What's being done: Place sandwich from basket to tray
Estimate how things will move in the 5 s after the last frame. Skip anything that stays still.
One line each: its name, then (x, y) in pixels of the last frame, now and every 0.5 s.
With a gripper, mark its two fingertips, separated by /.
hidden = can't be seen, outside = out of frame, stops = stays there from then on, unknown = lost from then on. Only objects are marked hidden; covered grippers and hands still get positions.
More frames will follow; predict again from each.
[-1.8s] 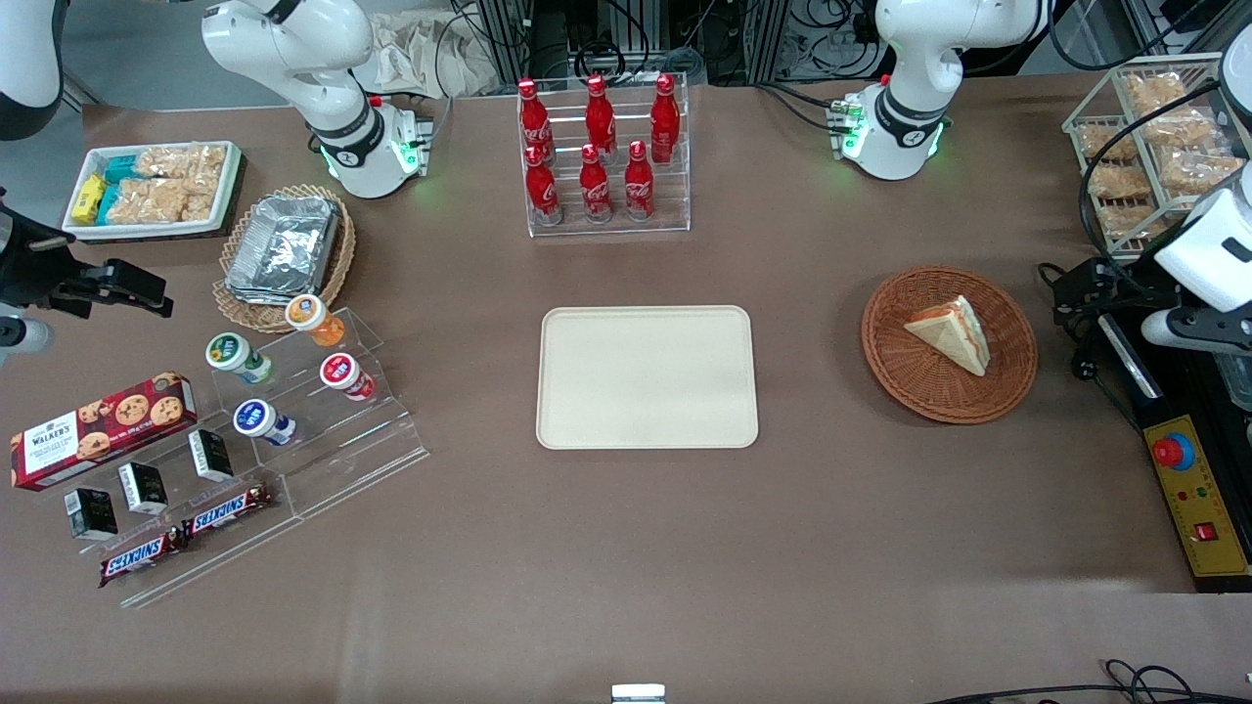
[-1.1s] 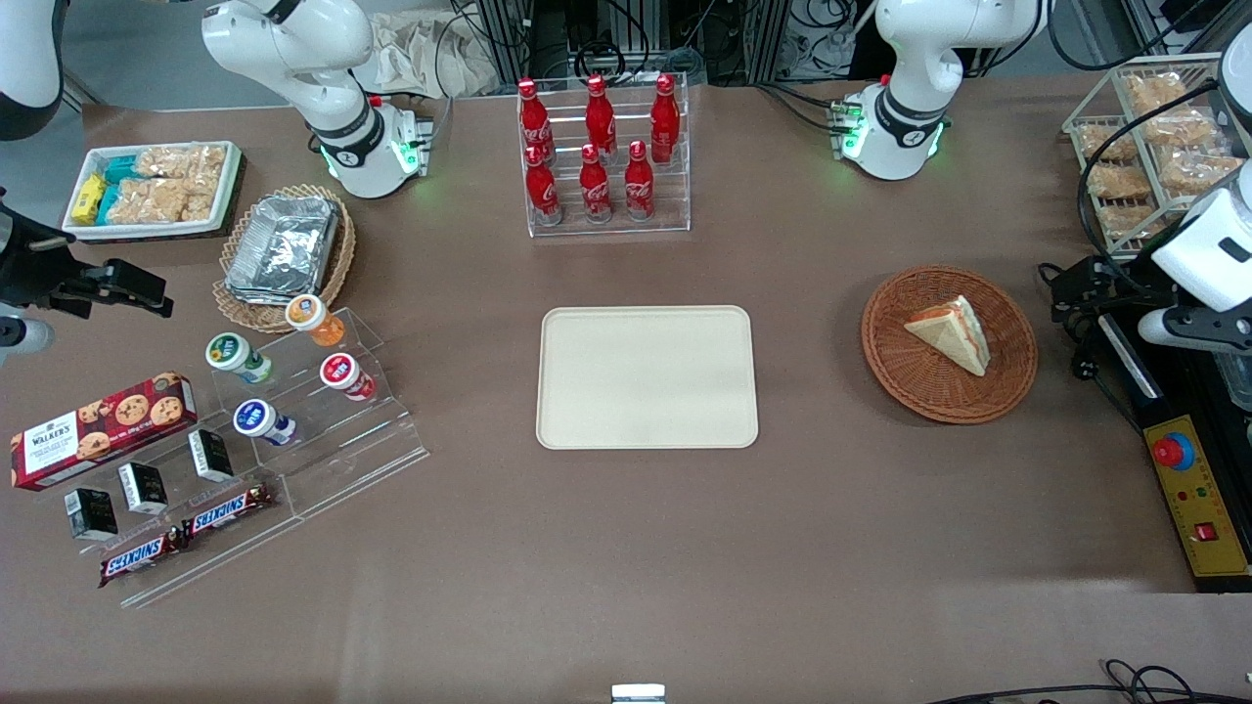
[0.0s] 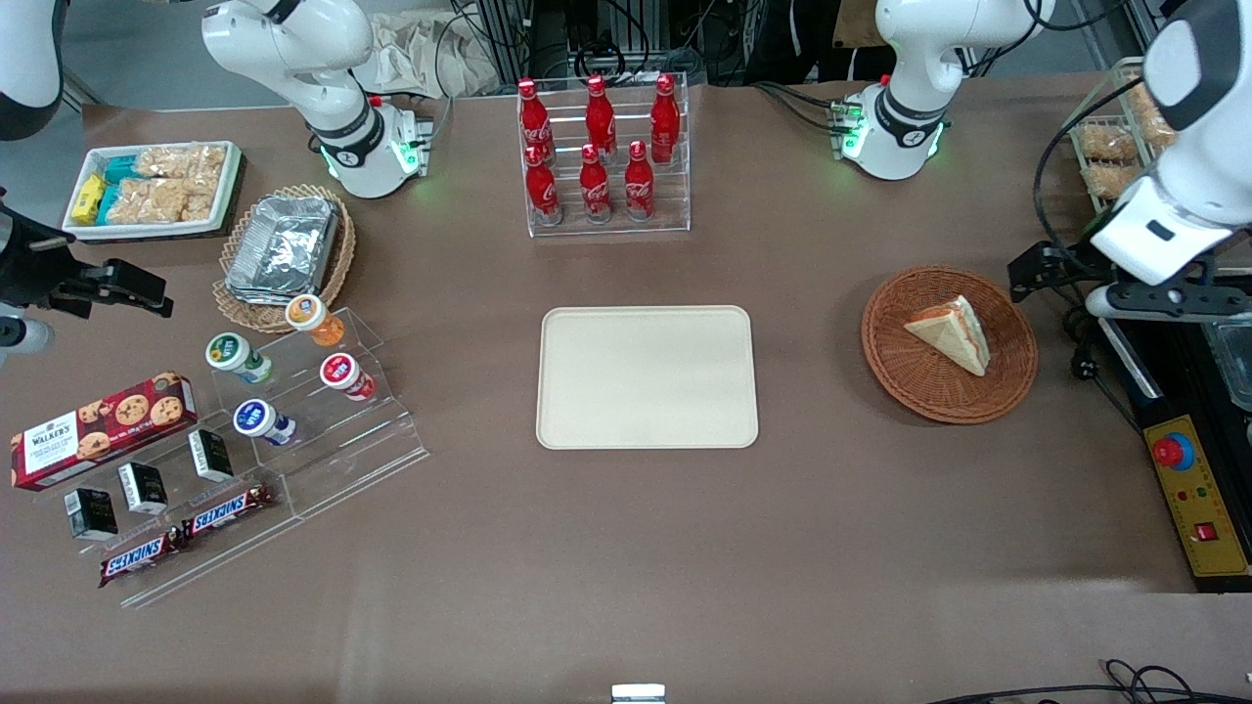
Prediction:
triangular sandwich: (951, 332) (951, 332) (951, 332) (951, 332) (951, 332) (951, 332) (951, 334) (962, 330) (995, 318) (1035, 303) (1027, 308)
gripper: (1016, 297)/(1089, 300) (966, 304)/(1026, 287) (954, 316)/(998, 285) (966, 324)/(996, 285) (953, 343)/(973, 301) (938, 348)/(958, 307) (940, 341)/(951, 320) (950, 331)/(957, 317) (978, 314)/(989, 299) (1022, 292)/(1042, 282) (1015, 285)/(1039, 281)

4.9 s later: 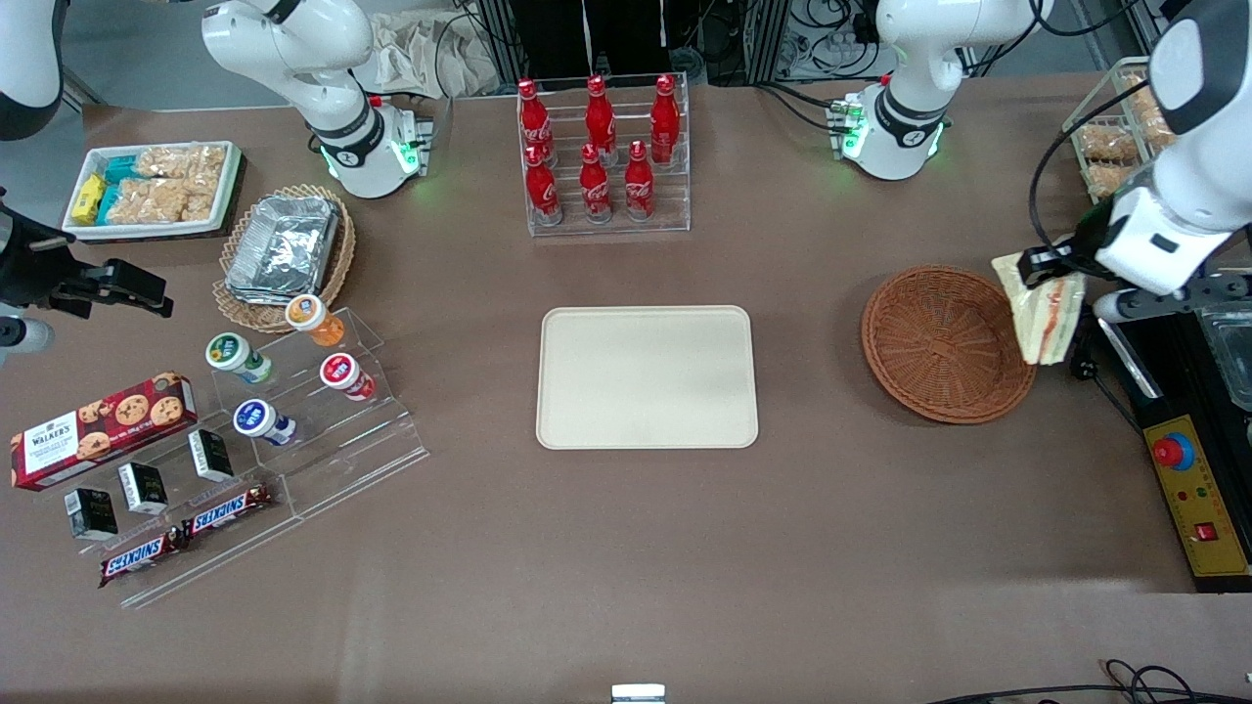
triangular sandwich: (1041, 305) (931, 325) (822, 345) (760, 358) (740, 364) stops
gripper: (1026, 285)/(1049, 280) (911, 286)/(935, 285) (790, 312)/(812, 310) (739, 337)/(759, 334) (720, 353)/(739, 351) (724, 353)/(742, 351) (718, 356)/(744, 353) (705, 360)/(756, 353) (720, 354)/(776, 342) (822, 330)/(887, 324) (941, 313)/(1013, 318)

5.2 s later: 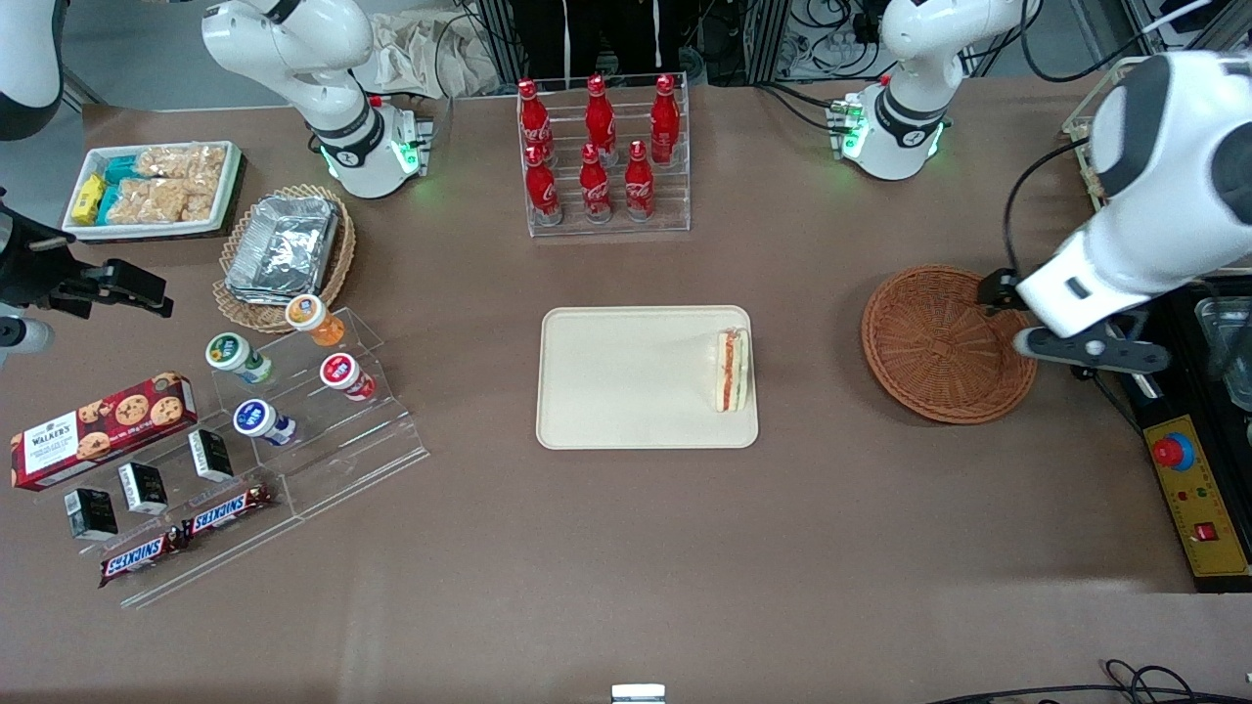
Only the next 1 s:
gripper: (992, 309)/(1068, 320) (1092, 292)/(1178, 302) (1112, 288)/(1202, 298)

